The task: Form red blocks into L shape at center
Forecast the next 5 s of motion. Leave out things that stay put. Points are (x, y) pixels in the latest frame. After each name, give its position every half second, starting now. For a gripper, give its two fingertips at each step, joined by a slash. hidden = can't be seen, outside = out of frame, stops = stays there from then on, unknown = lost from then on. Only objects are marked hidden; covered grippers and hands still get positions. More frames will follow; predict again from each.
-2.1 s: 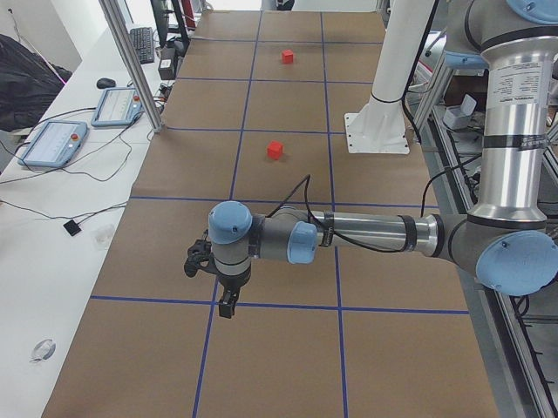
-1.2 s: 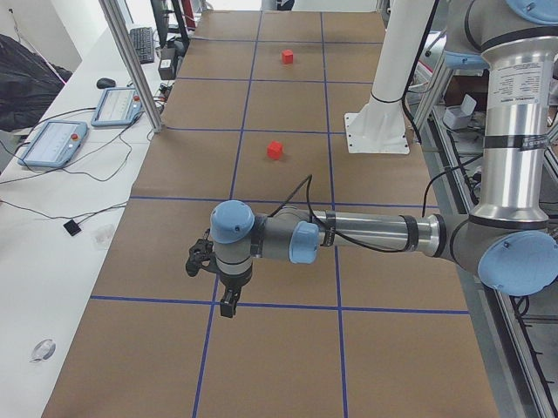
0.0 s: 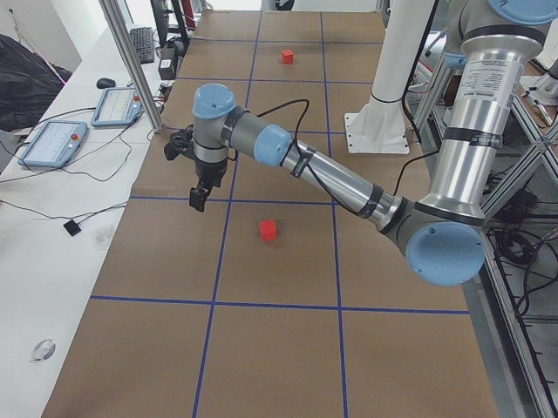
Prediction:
red cube: hidden hidden hidden (275, 150) (275, 150) (275, 150) (275, 150) (275, 151) (268, 137) (261, 120) (254, 117)
robot's left gripper: (201, 211)/(216, 189) (233, 168)/(243, 149) (261, 146)/(266, 130) (267, 142)/(273, 127) (266, 147)/(273, 133) (269, 152)/(276, 138) (273, 154)/(281, 141) (274, 156)/(281, 145) (276, 148)/(279, 140) (266, 124)/(268, 116) (252, 122)/(254, 114)

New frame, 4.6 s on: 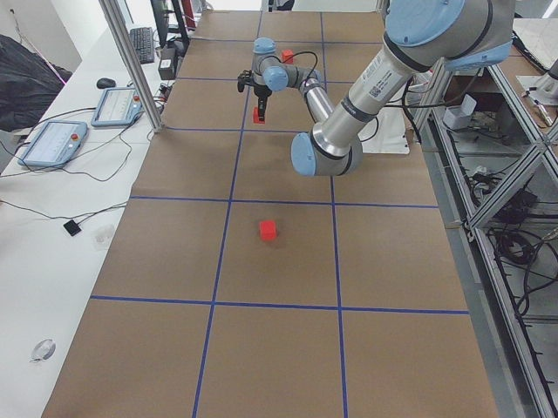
red cube: (259, 115) (252, 118) (245, 121) (245, 123) (245, 124) (246, 126) stops
robot's left gripper: (262, 121)/(263, 113) (250, 124)/(251, 116) (247, 127)/(249, 120) (247, 128)/(248, 121) (247, 129)/(249, 122) (249, 130)/(250, 123) stops

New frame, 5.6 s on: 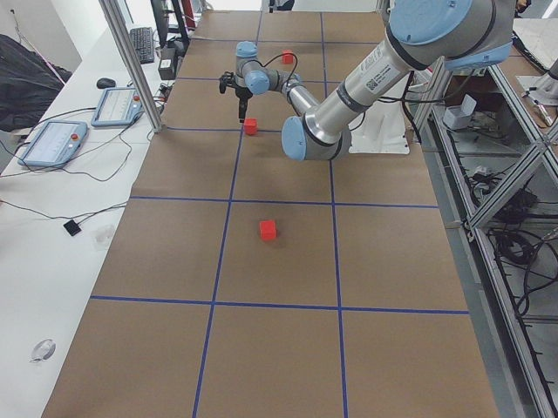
red cube: (287, 57) (287, 57) (287, 57) (287, 57) (287, 57) (287, 58) (286, 58) (278, 59) (275, 71) (273, 81) hidden
robot's left gripper: (242, 122)/(244, 109) (237, 117)/(238, 104) (238, 124)/(239, 111) (238, 128)/(240, 114) (239, 130)/(240, 116) (241, 133)/(242, 119) (241, 140)/(243, 126) (240, 143)/(242, 128) (236, 152)/(237, 137) (232, 157)/(232, 142) (230, 160)/(231, 145)
robot's right gripper: (271, 14)/(270, 9) (278, 29)/(274, 23) (284, 40)/(280, 34) (291, 53)/(286, 46) (291, 59)/(287, 51) (291, 62)/(287, 55) (290, 63)/(287, 58) (279, 61)/(276, 57) (266, 64)/(264, 60) (280, 94)/(279, 88) (281, 121)/(281, 114)

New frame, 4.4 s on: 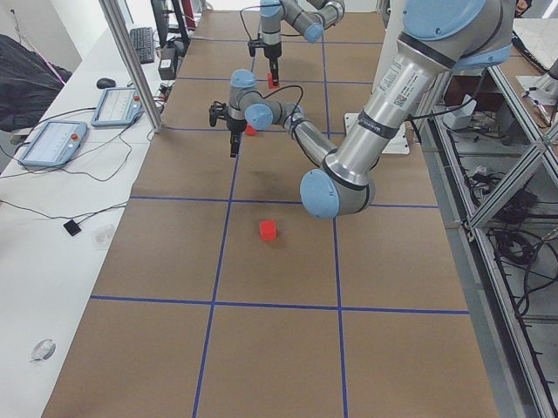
red cube: (273, 81) hidden hidden hidden hidden hidden hidden (261, 120) (260, 121) stops
robot's left gripper: (233, 157)/(233, 141) (231, 159)/(231, 144) (228, 164)/(228, 148) (226, 165)/(226, 149) (221, 166)/(222, 150) (210, 195)/(217, 178) (208, 200)/(216, 183) stops
robot's right gripper: (275, 85)/(274, 80) (283, 117)/(282, 110) (279, 126)/(279, 119) (276, 126)/(276, 119) (271, 127)/(272, 120) (268, 127)/(269, 120) (263, 125)/(265, 118) (262, 125)/(263, 118) (262, 127)/(262, 120) stops

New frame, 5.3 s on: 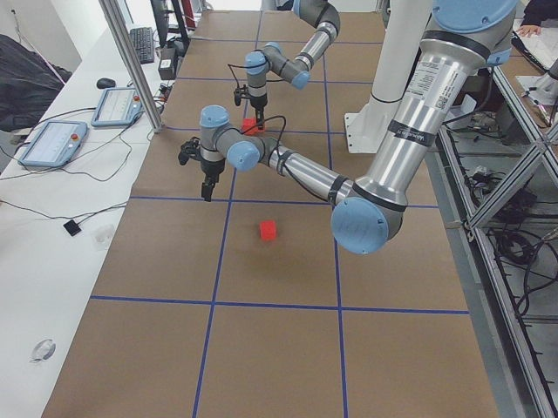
robot's left gripper: (208, 200)/(216, 183) (208, 201)/(216, 183) (208, 201)/(216, 183) (208, 201)/(215, 183) (207, 200)/(214, 182) (217, 210)/(223, 191) (240, 232)/(242, 210) (256, 238)/(254, 217) (262, 236)/(260, 216) (267, 238)/(264, 218) (267, 238)/(265, 219)
robot's right gripper: (260, 129)/(260, 122) (260, 129)/(260, 122) (260, 129)/(260, 122) (259, 129)/(259, 120) (251, 121)/(252, 111) (238, 99)/(241, 90) (235, 83)/(239, 75) stops

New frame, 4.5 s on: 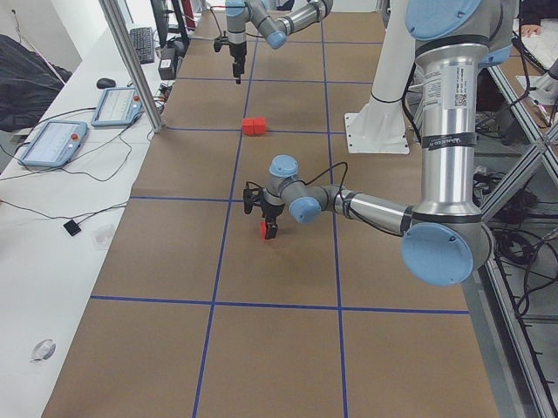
red cube: (268, 230) (267, 228) (265, 224) (253, 200) (239, 190) (225, 184) (212, 179) (204, 172) (192, 182) (180, 193) (171, 201)
robot's left gripper: (267, 238)/(264, 218) (267, 238)/(265, 219) (264, 229)/(263, 218) (250, 205)/(249, 194) (243, 192)/(240, 181) (231, 192)/(227, 181) (213, 183)/(208, 173) (206, 177)/(199, 168) (194, 184)/(187, 174) (179, 201)/(174, 190) (169, 209)/(163, 197)

